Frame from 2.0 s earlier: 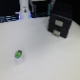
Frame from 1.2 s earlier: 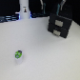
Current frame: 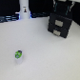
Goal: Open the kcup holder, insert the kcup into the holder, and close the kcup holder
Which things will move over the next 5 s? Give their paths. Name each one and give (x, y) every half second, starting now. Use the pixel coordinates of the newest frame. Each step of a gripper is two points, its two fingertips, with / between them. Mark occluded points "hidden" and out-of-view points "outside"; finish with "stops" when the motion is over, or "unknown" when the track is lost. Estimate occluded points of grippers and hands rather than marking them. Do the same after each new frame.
black K-cup holder drawer with silver handle: (60, 22) (60, 22) (60, 22) (60, 22) (60, 22) (60, 23) (60, 25) (59, 27) (58, 29) (58, 31) (58, 31)
robot gripper with teal finger pads: (55, 11)/(66, 15) (56, 17)/(66, 21) (55, 22)/(64, 26) (55, 24)/(63, 28) (55, 24)/(63, 27) (55, 25)/(62, 28) (54, 29)/(62, 32) (53, 32)/(61, 35) (52, 36)/(60, 40) (50, 39)/(59, 44) (46, 38)/(56, 47)

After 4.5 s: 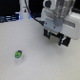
robot gripper with teal finger pads: (50, 39)/(59, 44) (46, 38)/(56, 47) (43, 37)/(53, 49) (39, 37)/(46, 51) (34, 38)/(38, 53) (29, 39)/(30, 55) (21, 41)/(20, 60) (19, 47)/(18, 65) (19, 50)/(18, 66) (19, 52)/(18, 65) (19, 54)/(18, 64)

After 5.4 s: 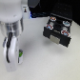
white K-cup with green lid: (19, 56) (24, 44) (33, 30) (44, 18) (52, 12) (57, 11) (60, 11) (60, 14) (58, 18) (59, 20) (61, 19)
robot gripper with teal finger pads: (19, 54)/(18, 63) (24, 41)/(23, 49) (30, 27)/(33, 34) (41, 15)/(46, 21) (47, 11)/(55, 14) (53, 10)/(60, 13) (56, 10)/(63, 13) (56, 13)/(63, 16) (55, 17)/(62, 20) (55, 19)/(62, 22) (57, 18)/(64, 21)

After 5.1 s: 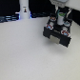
white K-cup with green lid: (61, 19) (60, 21) (60, 22) (60, 22) (60, 22) (59, 22) (58, 25) (58, 27) stops
robot gripper with teal finger pads: (58, 18)/(64, 21) (57, 20)/(63, 23) (57, 21)/(63, 24) (57, 21)/(63, 24) (57, 21)/(63, 24) (56, 21)/(62, 24) (55, 24)/(62, 27) (54, 25)/(63, 28) (55, 22)/(66, 26) (53, 23)/(66, 27) (51, 26)/(65, 29)

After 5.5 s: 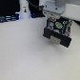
black K-cup holder drawer with silver handle: (58, 32) (58, 32) (58, 32) (58, 31) (59, 28) (59, 26) (60, 23) (60, 22) stops
robot gripper with teal finger pads: (48, 28)/(63, 31) (49, 35)/(64, 42) (50, 40)/(65, 46) (52, 40)/(65, 44) (54, 38)/(67, 40) (58, 33)/(69, 35) (60, 30)/(70, 31) (61, 28)/(71, 29) (62, 27)/(73, 28) (64, 27)/(74, 27) (65, 26)/(75, 26)

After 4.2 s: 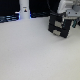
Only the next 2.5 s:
robot gripper with teal finger pads: (63, 27)/(74, 27) (64, 26)/(75, 26) (66, 26)/(76, 25) (66, 26)/(76, 25) stops

